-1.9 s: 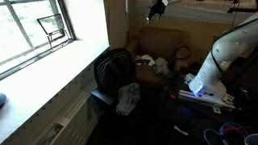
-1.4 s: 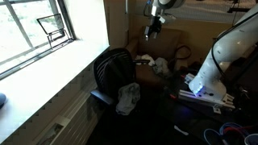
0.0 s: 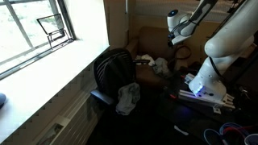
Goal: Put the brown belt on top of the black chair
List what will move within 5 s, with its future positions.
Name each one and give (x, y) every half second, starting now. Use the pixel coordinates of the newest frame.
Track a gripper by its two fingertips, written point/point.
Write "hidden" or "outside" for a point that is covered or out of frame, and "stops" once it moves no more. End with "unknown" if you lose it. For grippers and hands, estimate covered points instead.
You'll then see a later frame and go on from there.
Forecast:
brown belt: (180, 56) (180, 56) (180, 56) (180, 56) (180, 57) (180, 57) (179, 58) (178, 56) (175, 53) (172, 49) (160, 36)
gripper: (181, 44)/(172, 48) (191, 43)/(182, 47) (188, 45)/(180, 48) (194, 52)/(186, 55) (195, 51)/(186, 54) (195, 60)/(187, 60) (194, 61)/(188, 61) (188, 58)/(187, 58) (179, 41)/(179, 41) (177, 39)/(177, 39) (166, 19)/(166, 20)

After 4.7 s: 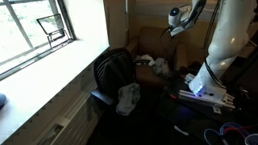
brown belt: (168, 45) (153, 29) (150, 29) (136, 23) (127, 20) (113, 22) (111, 22) (117, 25) (113, 30) (119, 31) (123, 32)
gripper: (173, 32)/(172, 32) (161, 12)/(161, 12) (159, 10)/(159, 10) (134, 1)/(134, 1) (127, 0)/(127, 0) (105, 1)/(105, 1) outside (111, 2)/(111, 2) (112, 12)/(112, 13) (122, 12)/(122, 12) (132, 6)/(132, 7)

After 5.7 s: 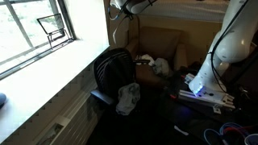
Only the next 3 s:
brown belt: (128, 34) (127, 40) (127, 45) (125, 48) (124, 51) (123, 55) (123, 61)
gripper: (131, 18)/(131, 19) (138, 23)/(138, 23) (132, 33)/(132, 33) (128, 40)/(128, 40) (130, 39)/(132, 41) (127, 40)/(131, 44) (122, 39)/(125, 46)

